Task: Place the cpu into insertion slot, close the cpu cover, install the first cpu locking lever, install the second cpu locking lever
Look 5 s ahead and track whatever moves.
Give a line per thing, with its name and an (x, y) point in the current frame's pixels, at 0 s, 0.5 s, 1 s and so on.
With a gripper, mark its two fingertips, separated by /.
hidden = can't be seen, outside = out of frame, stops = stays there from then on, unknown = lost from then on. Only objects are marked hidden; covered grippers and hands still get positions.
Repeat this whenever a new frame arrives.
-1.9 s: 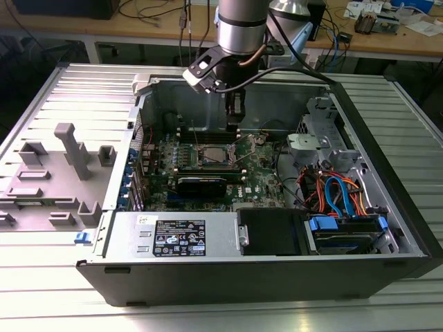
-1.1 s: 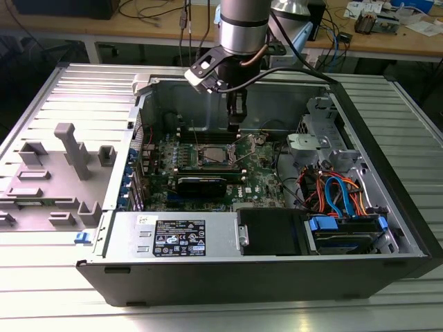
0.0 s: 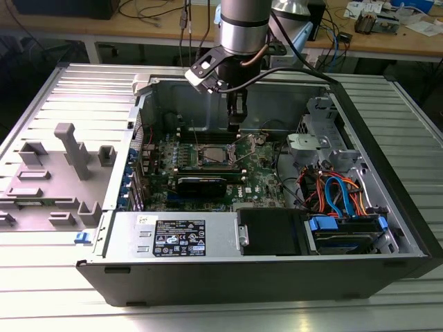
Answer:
gripper: (232, 131)/(232, 131) (237, 131)/(237, 131) (237, 131)/(237, 131) (237, 131)/(237, 131) (241, 131)/(241, 131) (245, 131)/(245, 131) (247, 131)/(247, 131) (247, 131)/(247, 131) (247, 131)/(247, 131) (248, 131)/(247, 131) (252, 132)/(252, 132)

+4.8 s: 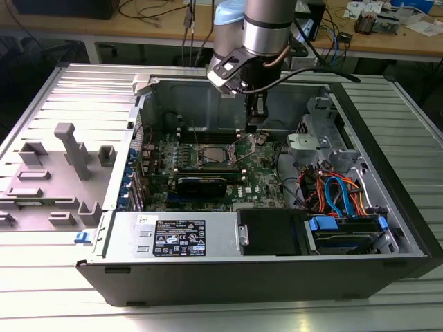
gripper: (250, 131)/(250, 131) (255, 134)/(255, 133) (263, 137)/(263, 137) (264, 139)/(263, 139) (262, 142)/(262, 142) (260, 145)/(260, 145) (257, 145)/(257, 145) (253, 143)/(253, 143) (250, 143)/(250, 142) stops

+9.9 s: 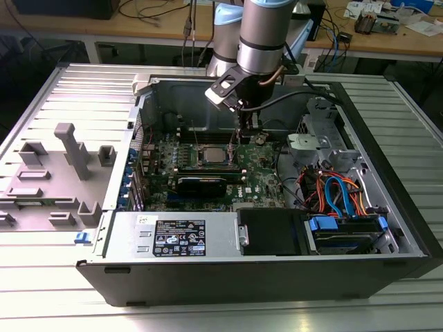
metal CPU socket cover: (234, 145) (233, 145) (233, 145) (233, 145) (232, 145) (231, 145) (231, 145) (229, 145) (215, 154) stops

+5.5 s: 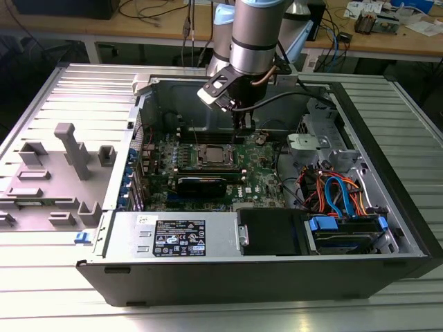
gripper: (237, 143)/(237, 143) (237, 143)/(237, 143) (237, 143)/(237, 143) (234, 144)/(234, 144) (234, 145)/(234, 145) (234, 146)/(234, 145) (234, 146)/(234, 145) (234, 146)/(234, 146) (230, 148)/(230, 147) (222, 149)/(222, 149) (218, 150)/(218, 149)

